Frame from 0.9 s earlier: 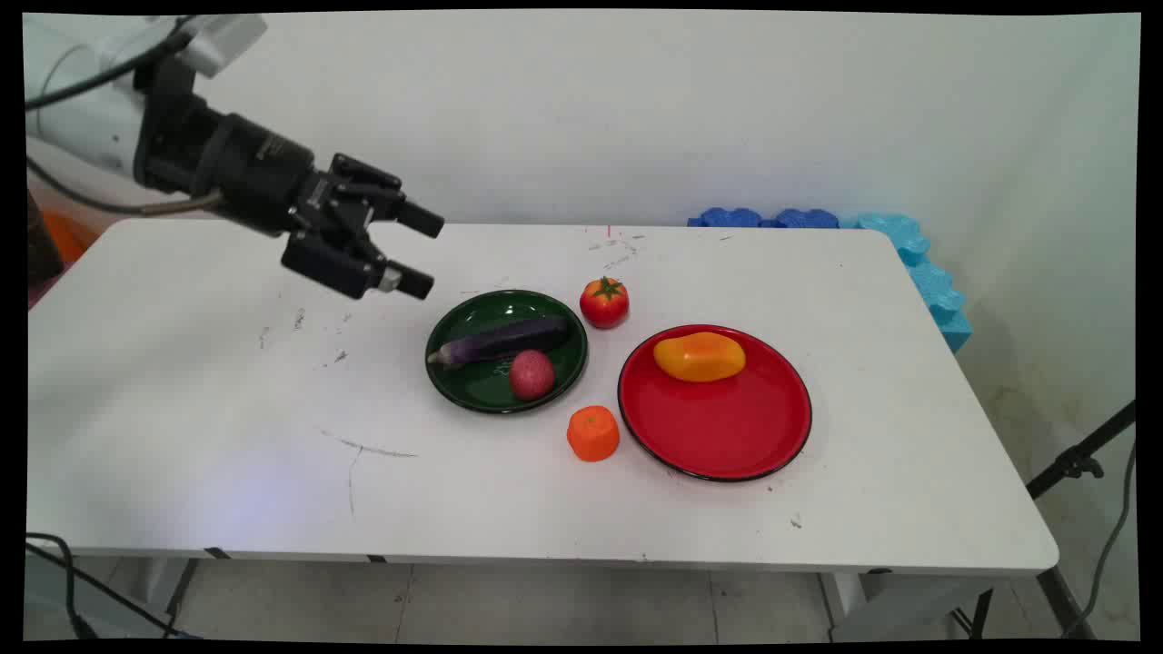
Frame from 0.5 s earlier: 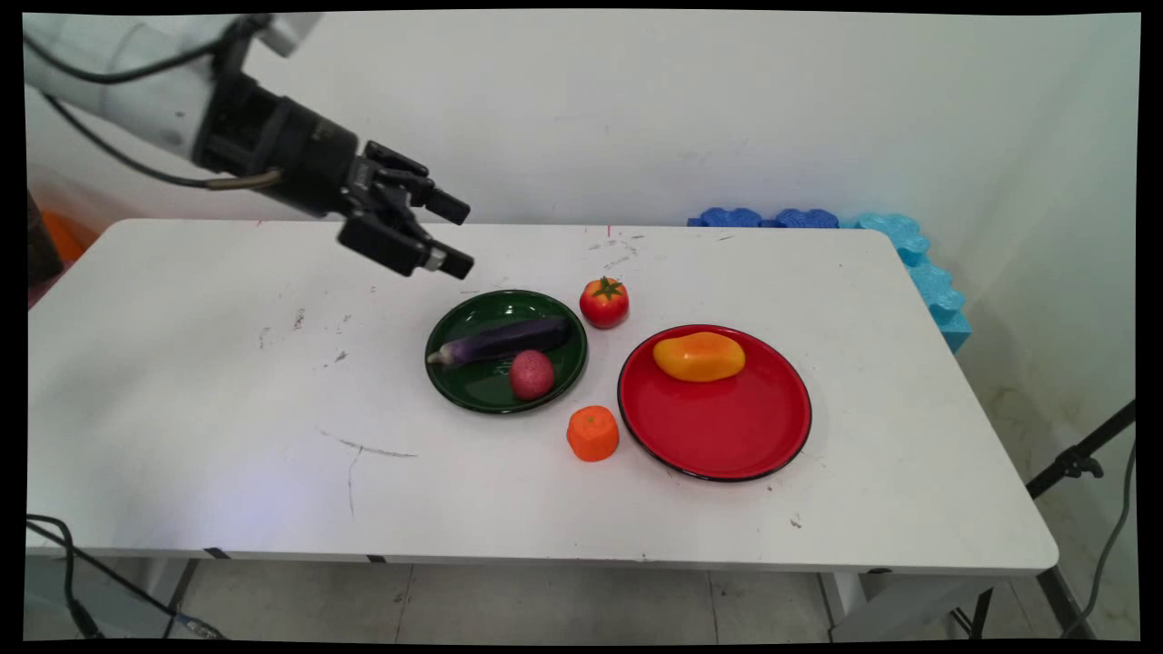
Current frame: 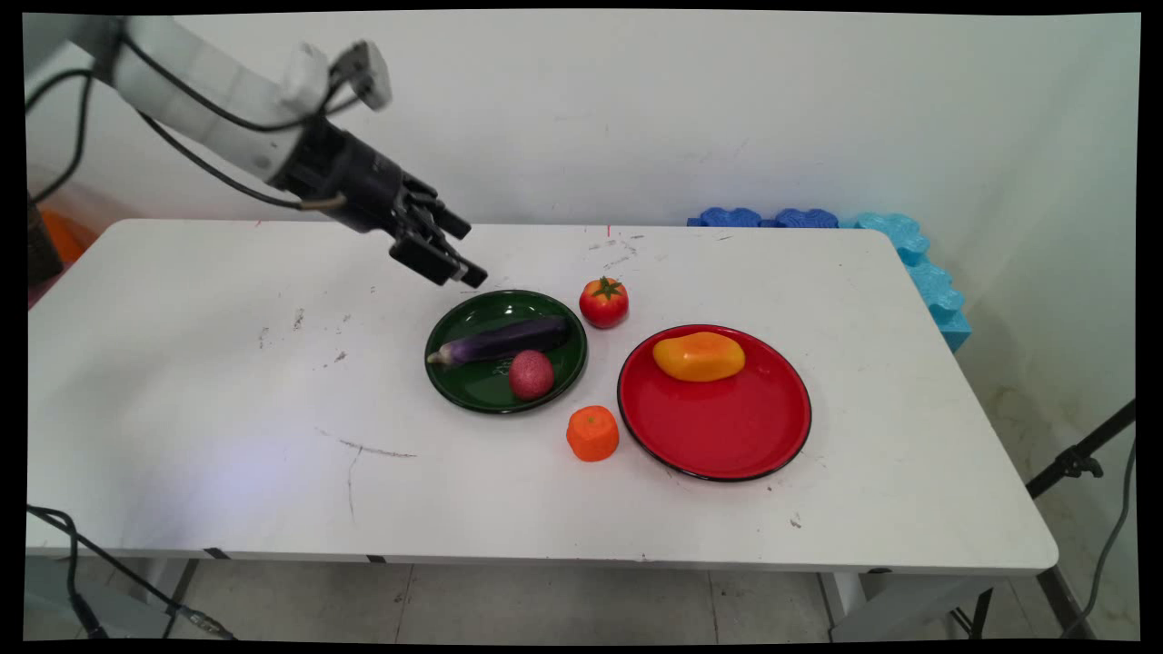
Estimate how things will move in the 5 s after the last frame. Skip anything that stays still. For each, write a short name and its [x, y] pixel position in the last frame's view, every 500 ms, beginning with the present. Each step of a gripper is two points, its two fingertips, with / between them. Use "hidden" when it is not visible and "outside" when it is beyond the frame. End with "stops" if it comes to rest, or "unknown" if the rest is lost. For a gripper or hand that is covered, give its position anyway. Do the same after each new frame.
purple eggplant: [503, 340] [503, 340] [503, 340] [503, 340] [507, 341] [534, 313] [589, 287] [610, 360] [603, 438] [604, 472] [608, 496]
black robot gripper: [482, 280]/[467, 231] [470, 314]/[464, 272] [478, 342]/[474, 301] [487, 358]/[488, 319] [495, 359]/[494, 329] [521, 327]/[519, 301] [571, 302]/[574, 274] [588, 372]/[592, 341] [580, 451]/[587, 420] [583, 486]/[590, 454] [588, 511]/[596, 478]

